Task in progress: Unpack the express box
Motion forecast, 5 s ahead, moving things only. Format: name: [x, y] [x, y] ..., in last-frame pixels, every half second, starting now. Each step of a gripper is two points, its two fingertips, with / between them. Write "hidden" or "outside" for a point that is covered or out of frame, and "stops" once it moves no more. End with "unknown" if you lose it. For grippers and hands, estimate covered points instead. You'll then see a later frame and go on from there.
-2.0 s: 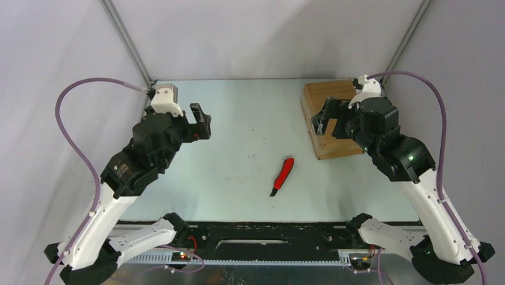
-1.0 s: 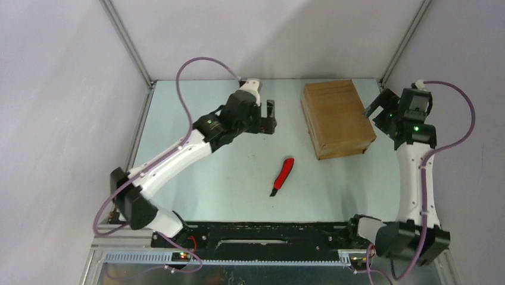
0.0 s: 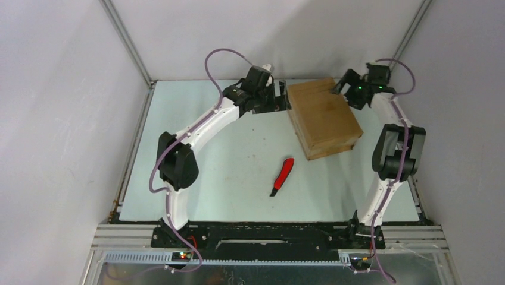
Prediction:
brown cardboard box: [324, 119] [291, 127] [278, 131] [275, 131] [274, 131] [271, 131] [267, 130] [267, 132] [266, 132] [263, 132] [251, 134]
robot's left gripper: [269, 110]/[290, 107] [248, 118]/[265, 113] [241, 128]/[251, 122] [229, 112]/[244, 103] [229, 109]/[241, 101] [228, 108]/[237, 103] [230, 104]/[234, 102] [221, 112]/[236, 103] [230, 140]/[247, 132] [235, 138]/[244, 132] [223, 136]/[226, 131]
robot's right gripper: [331, 91]/[346, 102] [290, 103]/[307, 109] [292, 107]/[311, 114] [306, 127]/[325, 135] [305, 136]/[320, 145] [310, 133]/[313, 134] [304, 136]/[304, 136] [302, 121]/[308, 123] [289, 124]/[304, 128] [276, 129]/[291, 132] [256, 135]/[274, 137]

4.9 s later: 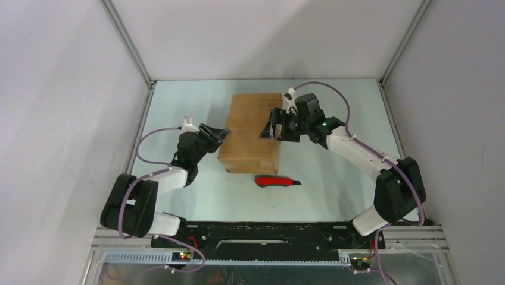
brown cardboard box: [252, 134] [248, 132] [240, 129] [232, 127] stops
red utility knife: [277, 182] [277, 182] [277, 182] [277, 182] [277, 182] [277, 182] [274, 181] [271, 180] [270, 177] [281, 159] [279, 145]
robot's left gripper: [225, 136]/[229, 131] [219, 134]/[222, 130] [210, 137]/[213, 132] [211, 158]/[216, 153] [195, 160]/[210, 150] [187, 159]/[206, 151] [184, 157]/[205, 150] [182, 153]/[204, 147] [181, 153]/[203, 148] [193, 149]/[213, 146] [238, 118]/[252, 114]
robot's right gripper: [260, 136]/[277, 138] [257, 121]/[277, 122] [267, 129]/[287, 131] [254, 129]/[272, 132] [274, 165]/[295, 168] [268, 182]/[288, 192] [273, 153]/[291, 164] [264, 180]/[286, 183] [264, 187]/[277, 186] [279, 180]/[286, 179] [287, 153]/[292, 152]

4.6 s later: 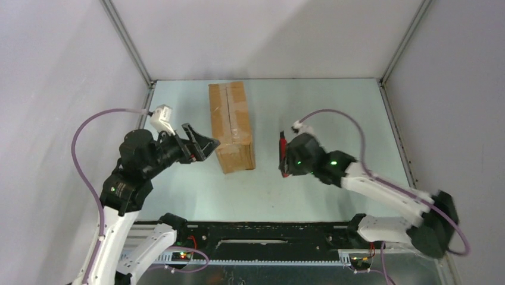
red utility knife: [283, 154] [278, 142] [272, 129] [258, 120] [244, 117] [239, 118] [241, 120] [246, 128] [252, 131] [255, 140] [254, 139]
robot's left gripper: [201, 143]/[219, 141] [248, 116]/[261, 112] [263, 111]/[267, 112] [266, 105]/[256, 108] [253, 109]/[249, 109] [246, 109]/[246, 109] [252, 115]/[253, 115] [240, 109]/[243, 109] [245, 119]/[247, 120] [247, 126]/[247, 127] [248, 128]/[248, 129]
robot's right gripper: [282, 167]/[290, 166] [284, 155]/[288, 154] [274, 143]/[275, 143] [261, 136]/[259, 137] [260, 129]/[255, 131] [258, 140]/[257, 138] [249, 147]/[251, 145] [253, 153]/[254, 152] [262, 155]/[263, 154] [268, 165]/[268, 163] [268, 163]/[269, 162]

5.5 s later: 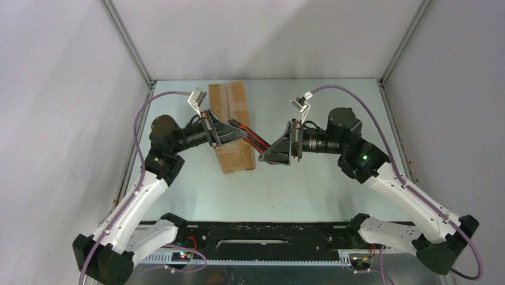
brown cardboard box: [232, 127] [232, 127] [232, 127] [232, 127] [232, 127] [232, 127] [232, 127] [232, 127] [233, 128] [239, 142] [245, 156]
red utility knife: [253, 141] [259, 147] [266, 155] [277, 169] [277, 185] [276, 187] [270, 171] [266, 169] [265, 167] [280, 174] [301, 191]
robot's left gripper: [248, 132]/[248, 132] [249, 136]/[249, 136] [236, 134]/[242, 135] [224, 134]/[236, 141] [249, 162]/[251, 179] [256, 164]/[259, 180] [200, 121]/[222, 117] [190, 93]/[207, 81] [201, 79]/[212, 69] [205, 99]/[210, 95] [211, 122]/[215, 118]
robot's right gripper: [259, 157]/[265, 151] [246, 144]/[248, 144] [251, 151]/[253, 150] [266, 165]/[268, 163] [264, 191]/[265, 188] [267, 194]/[268, 190] [258, 171]/[261, 170] [252, 168]/[255, 167] [255, 165]/[258, 165] [267, 168]/[270, 168] [290, 190]/[294, 189]

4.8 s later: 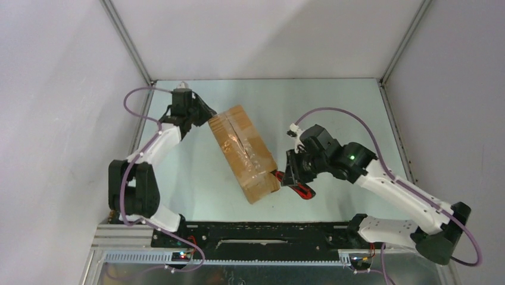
brown cardboard box: [245, 154] [246, 158] [258, 167] [259, 171] stops
red utility knife: [294, 185] [309, 198] [306, 164] [270, 135] [280, 137] [285, 144] [282, 157] [278, 171] [285, 158] [280, 113] [279, 104]
robot's left gripper: [211, 116]/[215, 113] [210, 123]/[215, 118] [217, 132]/[222, 127] [208, 145]/[220, 136] [210, 150]/[224, 139] [212, 142]/[226, 137] [247, 142]/[250, 156] [259, 161]/[256, 174] [266, 162]/[266, 163] [264, 124]/[264, 124] [266, 117]/[265, 117]
robot's right gripper: [283, 182]/[286, 182] [299, 197]/[302, 195] [292, 161]/[296, 159] [263, 132]/[266, 129] [278, 134]/[282, 132] [272, 140]/[275, 137] [267, 170]/[269, 166] [264, 175]/[266, 171] [260, 162]/[274, 143] [277, 112]/[293, 103] [260, 99]/[263, 97]

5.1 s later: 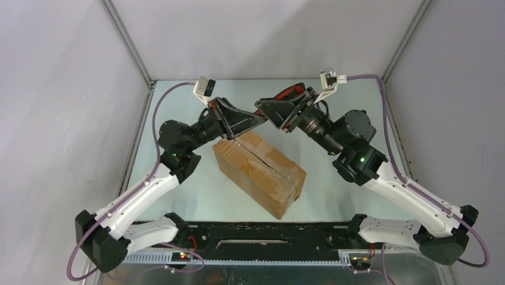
red utility knife: [279, 102] [267, 127] [257, 146] [257, 142] [256, 135] [258, 137] [259, 138] [263, 131] [263, 117] [254, 105] [245, 104]
robot's left gripper: [266, 117]/[264, 117] [239, 115]/[245, 126] [258, 118]/[260, 126] [260, 123]/[260, 123] [258, 112]/[258, 113] [260, 117]/[260, 117] [260, 113]/[261, 116] [251, 101]/[260, 107] [197, 104]/[216, 99] [201, 138]/[219, 129] [208, 141]/[225, 133]
robot's right gripper: [259, 100]/[262, 98] [255, 128]/[257, 124] [243, 156]/[244, 151] [241, 157]/[244, 146] [242, 150]/[243, 146] [243, 148]/[244, 142] [243, 144]/[245, 140] [249, 136]/[252, 133] [253, 115]/[257, 112] [241, 103]/[246, 101] [232, 102]/[236, 99]

